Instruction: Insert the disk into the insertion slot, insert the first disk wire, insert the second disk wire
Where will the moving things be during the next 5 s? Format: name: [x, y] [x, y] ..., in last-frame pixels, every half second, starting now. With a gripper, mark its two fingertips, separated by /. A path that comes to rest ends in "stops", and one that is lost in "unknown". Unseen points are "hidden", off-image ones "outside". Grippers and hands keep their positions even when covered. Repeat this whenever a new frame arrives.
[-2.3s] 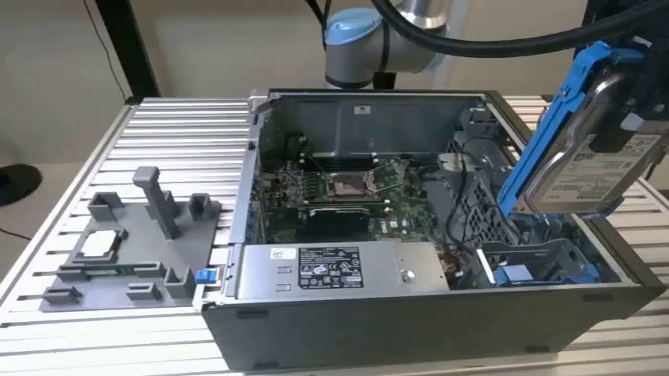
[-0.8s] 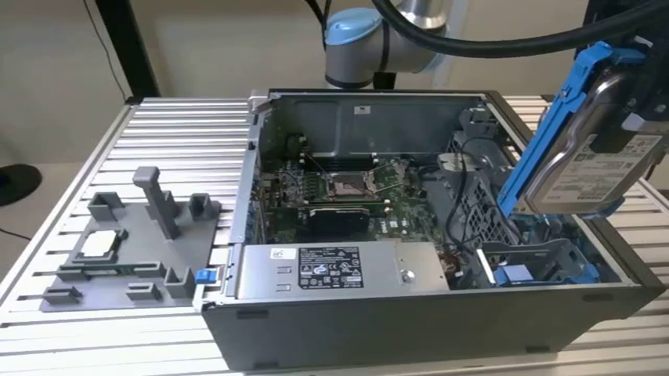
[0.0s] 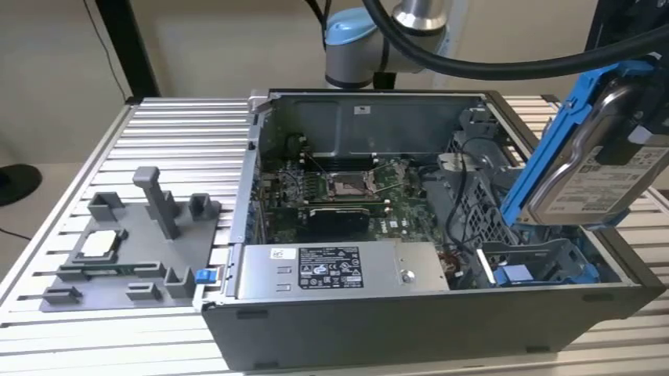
hard disk in blue caddy: [601, 156] [602, 160] [602, 164] [603, 169] [602, 173] [598, 182] [593, 188] [589, 194] [586, 199] [583, 203] [580, 205]
gripper: [598, 149]/[598, 149] [597, 153]/[597, 153] [599, 157]/[599, 157] [598, 163]/[598, 163] [595, 170]/[595, 170] [592, 177]/[592, 177] [587, 184]/[587, 184] [583, 190]/[583, 190] [581, 195]/[581, 195] [579, 199]/[579, 199] [575, 200]/[575, 200]

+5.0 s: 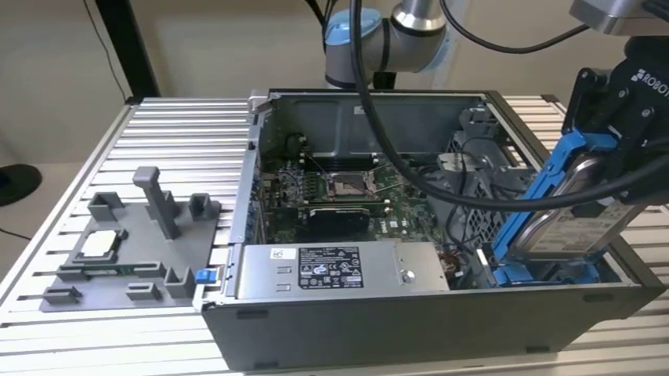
hard disk in blue caddy: [580, 205] [577, 206] [574, 208] [571, 209] [568, 211] [566, 214] [564, 217] [562, 220] [562, 222] [558, 227] [545, 244]
gripper: [575, 200]/[575, 200] [571, 202]/[571, 202] [567, 204]/[567, 204] [563, 204]/[563, 204] [560, 205]/[560, 205] [559, 208]/[559, 208] [557, 212]/[557, 212] [554, 216]/[554, 216] [553, 218]/[553, 218] [553, 218]/[553, 218] [538, 180]/[585, 245]

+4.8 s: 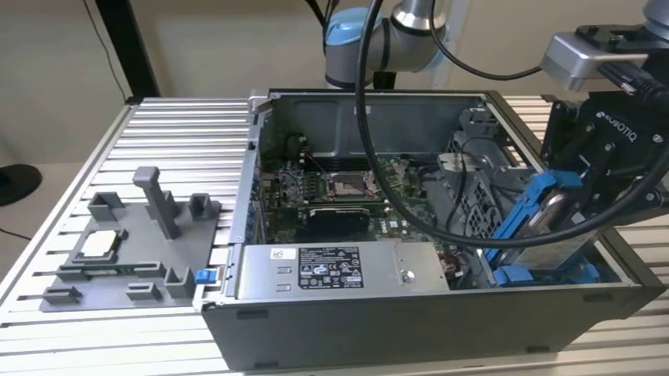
hard disk in blue caddy: [556, 231] [529, 263] [512, 282] stops
gripper: [538, 180]/[585, 245] [538, 180]/[585, 245] [540, 177]/[587, 242] [541, 174]/[589, 239] [543, 171]/[592, 234] [541, 166]/[590, 226] [537, 163]/[587, 221] [533, 166]/[585, 223] [551, 203]/[551, 203] stops

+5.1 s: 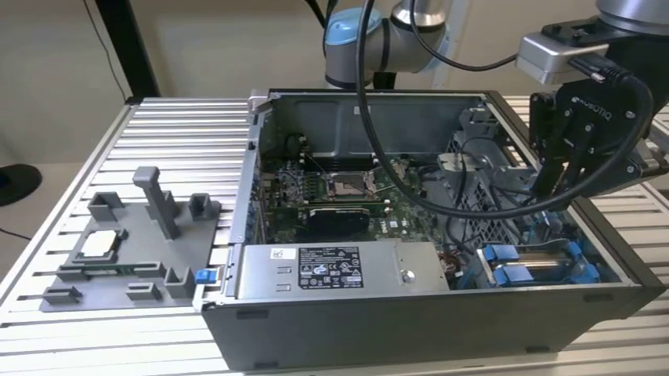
gripper: [548, 199]/[548, 199] [548, 199]/[548, 199] [548, 199]/[548, 199] [549, 200]/[549, 200] [549, 202]/[549, 202] [550, 203]/[550, 203] [551, 206]/[551, 206] [552, 209]/[552, 209] [554, 211]/[554, 211] [555, 214]/[555, 214] [557, 216]/[557, 216]

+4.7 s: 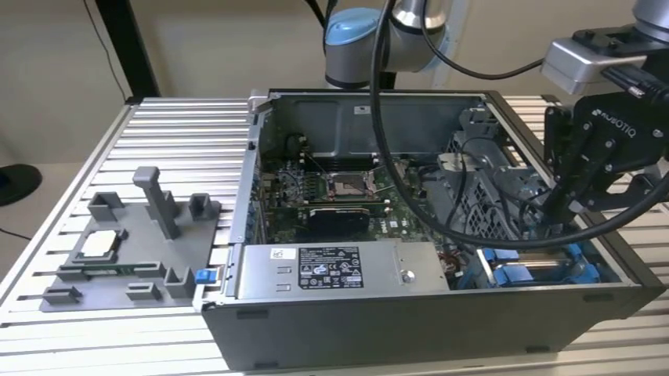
gripper: [556, 215]/[556, 215] [557, 217]/[557, 217] [559, 218]/[559, 218] [561, 220]/[561, 220] [563, 222]/[563, 222] [565, 224]/[565, 224] [567, 226]/[567, 226] [568, 228]/[568, 228] [570, 230]/[570, 230] stops

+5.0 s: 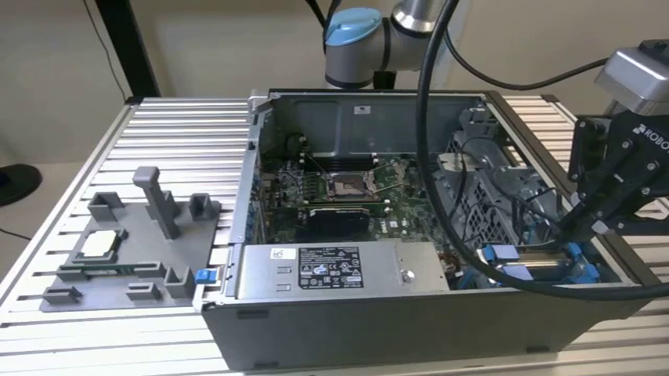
gripper: [573, 232]/[573, 232] [570, 232]/[570, 232] [568, 237]/[568, 237] [567, 239]/[567, 239] [567, 239]/[567, 239] [565, 236]/[565, 236] [561, 230]/[561, 230] [559, 228]/[559, 228] [558, 232]/[558, 232] stops

